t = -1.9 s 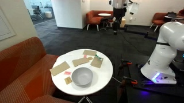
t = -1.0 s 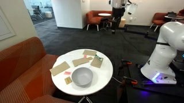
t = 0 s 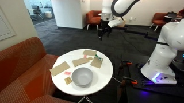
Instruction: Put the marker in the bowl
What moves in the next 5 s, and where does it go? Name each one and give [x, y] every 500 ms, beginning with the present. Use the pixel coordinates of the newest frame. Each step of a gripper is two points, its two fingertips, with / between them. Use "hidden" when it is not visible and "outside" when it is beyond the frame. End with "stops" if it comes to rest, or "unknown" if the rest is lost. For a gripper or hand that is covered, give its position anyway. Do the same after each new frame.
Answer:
green marker: [99, 58] [99, 58] [99, 58] [99, 58] [99, 58] [99, 58] [99, 58] [99, 58] [99, 57] [97, 55] [94, 50]
gripper: [107, 37]/[101, 40] [104, 42]/[97, 45] [103, 47]/[97, 50] [103, 51]/[96, 53] [103, 54]/[96, 56] [104, 55]/[98, 57] [104, 56]/[99, 58] [103, 57]/[99, 58] [101, 57]/[99, 57] [99, 55]/[98, 55] [98, 49]/[97, 49]

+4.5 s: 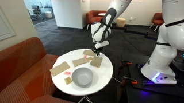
green marker: [97, 54] [94, 50] [91, 46] [87, 46] [82, 50] [80, 56] [79, 62] [80, 67] [81, 72] [81, 75] [82, 78]
gripper: [99, 55]/[98, 55] [98, 48]/[96, 49] [93, 44]/[93, 45] [89, 45]/[89, 47] [85, 49]/[85, 50] [82, 55]/[83, 56] [81, 60]/[82, 62] [82, 66]/[83, 68] [83, 70]/[84, 72] [84, 73]/[85, 74] [83, 71]/[85, 75]

